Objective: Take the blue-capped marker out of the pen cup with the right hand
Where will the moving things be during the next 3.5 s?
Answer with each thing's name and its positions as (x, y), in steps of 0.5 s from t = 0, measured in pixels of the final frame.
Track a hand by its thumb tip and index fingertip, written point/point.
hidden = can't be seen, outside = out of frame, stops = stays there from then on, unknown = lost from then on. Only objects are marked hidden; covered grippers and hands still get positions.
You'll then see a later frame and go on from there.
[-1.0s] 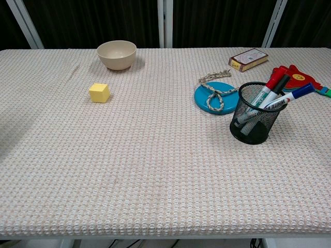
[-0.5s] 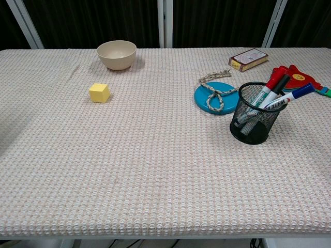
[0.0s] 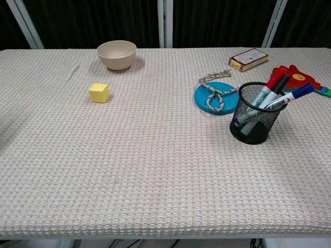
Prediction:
blue-capped white marker: (276, 104) (276, 104) (276, 104) (276, 104) (276, 104) (285, 88) (329, 49) (327, 78)
black right robot hand: outside (330, 78)/(308, 48) (312, 92)/(296, 67) (306, 98)/(297, 82) (305, 97)/(300, 86) (316, 82)/(311, 71) outside outside

